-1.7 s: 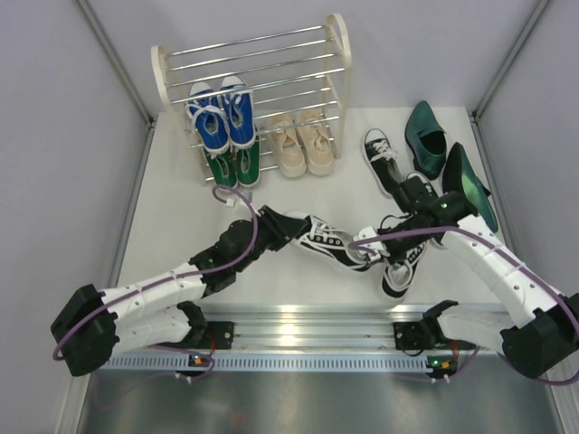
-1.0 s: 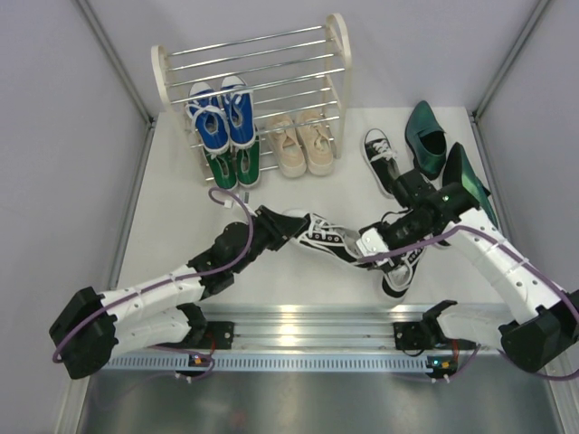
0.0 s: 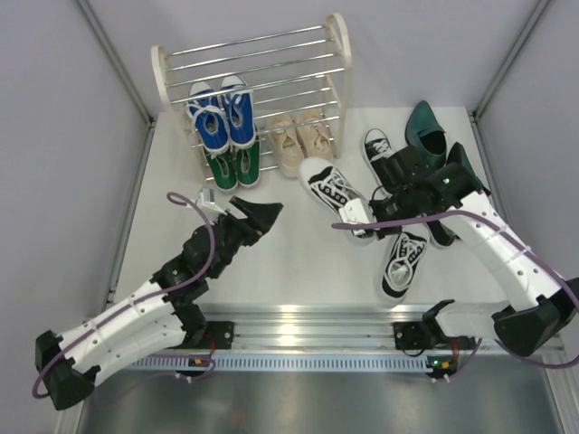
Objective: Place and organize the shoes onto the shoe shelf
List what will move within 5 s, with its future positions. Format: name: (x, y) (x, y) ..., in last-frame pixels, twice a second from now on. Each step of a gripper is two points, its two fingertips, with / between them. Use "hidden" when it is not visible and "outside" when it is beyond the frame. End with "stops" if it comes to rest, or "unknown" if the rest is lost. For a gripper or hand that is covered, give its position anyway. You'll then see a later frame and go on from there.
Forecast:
black sneaker with thick white sole: (338, 199) (325, 145) (314, 99) (313, 90) (317, 95) (316, 99) stops
black sneaker with thick white sole: (404, 262) (404, 262) (404, 262) (404, 262) (404, 262) (404, 262) (404, 262) (404, 262) (403, 261) (400, 258) (363, 239)
robot's left gripper: (266, 217)/(280, 205) (246, 235)/(262, 222) (246, 238)/(263, 226) (246, 241)/(264, 228) (247, 240)/(265, 227) (249, 241)/(267, 228) (251, 237)/(271, 224) (283, 238)/(307, 228) (382, 263)/(403, 271) (384, 271)/(384, 271) (336, 259)/(336, 259)
robot's right gripper: (362, 235)/(361, 234) (336, 174)/(336, 173) (318, 140)/(318, 140) (315, 131)/(315, 131) (315, 127)/(316, 119) (317, 141)/(321, 109) (332, 144)/(343, 106) (390, 200)/(408, 173) (417, 226)/(438, 207) (415, 230)/(434, 212) (405, 220)/(418, 209)

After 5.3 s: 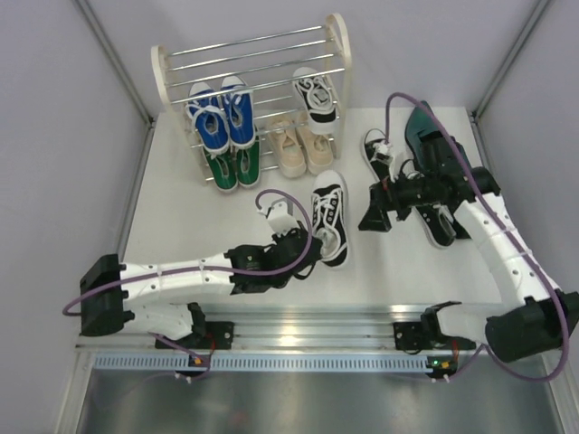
black sneaker with thick white sole: (330, 219) (330, 214) (323, 217) (328, 234) (329, 239) (324, 239) (309, 244) (307, 249) (310, 253) stops
robot's left gripper: (319, 241)/(319, 241) (320, 237)/(320, 237) (313, 238)/(329, 231) (282, 232)/(295, 227) (293, 227)/(313, 225) (301, 224)/(306, 223) (277, 237)/(283, 234) (278, 244)/(283, 239) (282, 249)/(287, 244) stops
robot's right gripper: (360, 226)/(375, 210) (327, 225)/(349, 213) (331, 221)/(334, 219) (337, 236)/(338, 232) (338, 243)/(338, 239) (338, 242)/(338, 236) (353, 249)/(343, 212) (360, 280)/(345, 253) (355, 280)/(341, 259) (355, 275)/(340, 252) (355, 273)/(341, 254)

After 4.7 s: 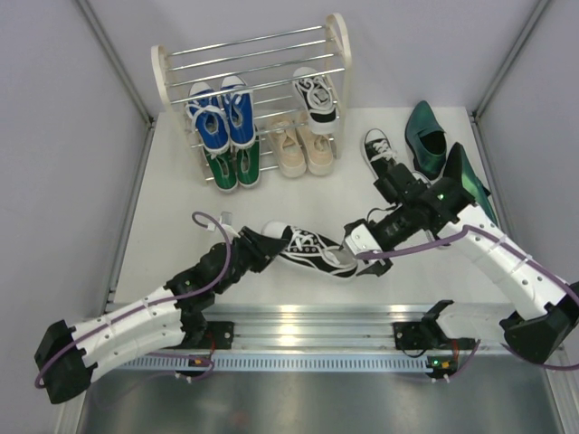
black sneaker with thick white sole: (311, 250) (314, 250) (315, 250) (315, 247) (308, 221) (292, 167) (285, 139) (280, 113) (278, 98) stops
robot's left gripper: (283, 246)/(288, 241) (286, 246)/(290, 241) (289, 247)/(293, 242) (291, 244)/(295, 239) (273, 227)/(284, 213) (238, 233)/(250, 220) (237, 239)/(250, 226) (237, 242)/(251, 228) stops
robot's right gripper: (356, 274)/(340, 251) (358, 280)/(345, 264) (356, 277)/(346, 265) (354, 274)/(353, 273) (347, 256)/(347, 255) (319, 208)/(319, 207) (298, 176)/(298, 175) (291, 156)/(291, 155) (290, 143)/(290, 142) (288, 141)/(289, 137) (288, 141)/(289, 137)

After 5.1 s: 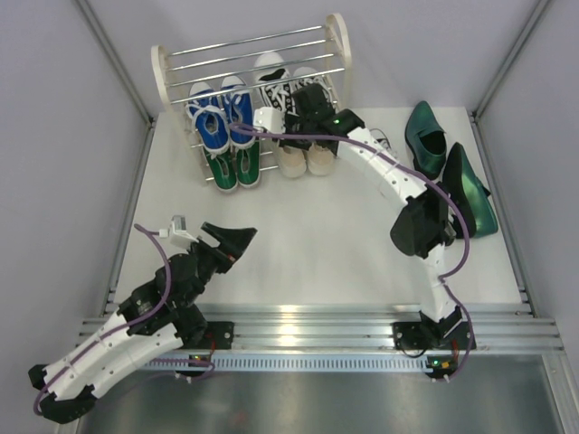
black sneaker with thick white sole: (279, 94) (279, 103) (283, 108) stops
slim black canvas sneaker: (383, 163) (383, 163) (383, 163) (383, 163) (383, 163) (383, 163) (383, 163) (383, 163) (383, 163) (382, 164) (374, 176)
robot's left gripper: (240, 243)/(254, 229) (243, 244)/(257, 230) (245, 244)/(259, 229) (246, 243)/(261, 229) (247, 237)/(263, 223) (254, 232)/(274, 218) (276, 242)/(300, 229) (285, 247)/(309, 234) (287, 247)/(311, 233) (301, 247)/(325, 233) (326, 239)/(349, 227)
robot's right gripper: (288, 141)/(288, 138) (290, 140)/(291, 137) (285, 128)/(290, 114) (286, 125)/(295, 105) (292, 121)/(309, 87) (349, 147)/(368, 112) (415, 184)/(439, 169) (405, 169)/(422, 165) (395, 167)/(410, 164) (392, 172)/(392, 172) (382, 187)/(382, 187)

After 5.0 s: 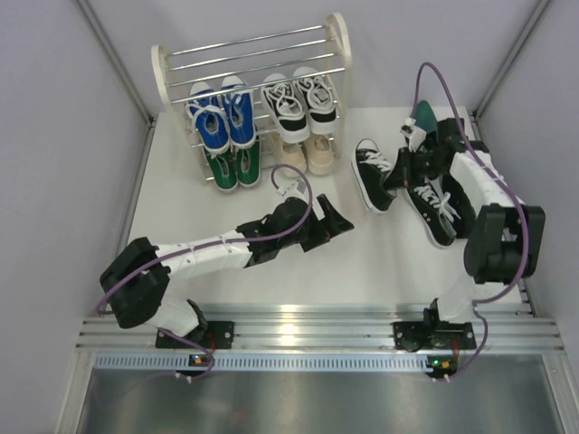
slim black canvas sneaker: (374, 176) (367, 203) (363, 204) (342, 216) (346, 229) (350, 233) (350, 234) (351, 233) (352, 229) (353, 220) (354, 217)
robot's left gripper: (329, 239)/(351, 226) (355, 241)/(376, 231) (365, 235)/(374, 230) (339, 248)/(345, 248) (342, 270)/(348, 273) (344, 266)/(350, 270) (339, 265)/(345, 269) (340, 265)/(346, 270) (330, 253)/(341, 260) (306, 227)/(330, 234) (306, 231)/(329, 243)
robot's right gripper: (382, 188)/(382, 188) (375, 217)/(375, 217) (372, 220)/(373, 220) (377, 236)/(382, 221) (365, 220)/(369, 204) (362, 211)/(368, 198) (361, 206)/(363, 193) (357, 202)/(356, 189) (346, 201)/(346, 196) (355, 195)/(359, 193) (358, 193)/(362, 192)

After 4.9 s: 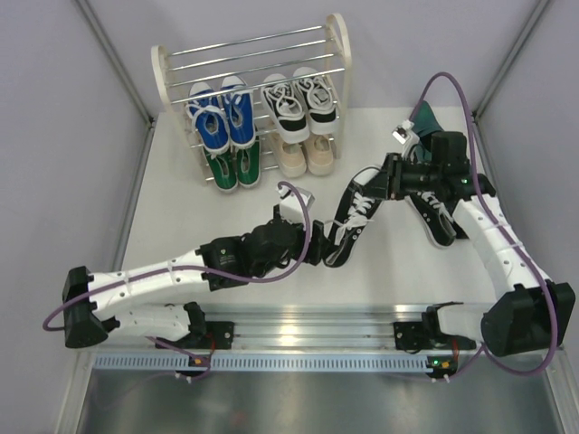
robot's left gripper: (305, 230)/(328, 241) (315, 238)/(335, 253) (317, 241)/(339, 258) (315, 246)/(317, 247) (303, 241)/(323, 252) (314, 256)/(334, 271) (309, 243)/(331, 256) (315, 246)/(336, 259) (325, 249)/(346, 263) (332, 252)/(332, 252) (319, 249)/(333, 255)

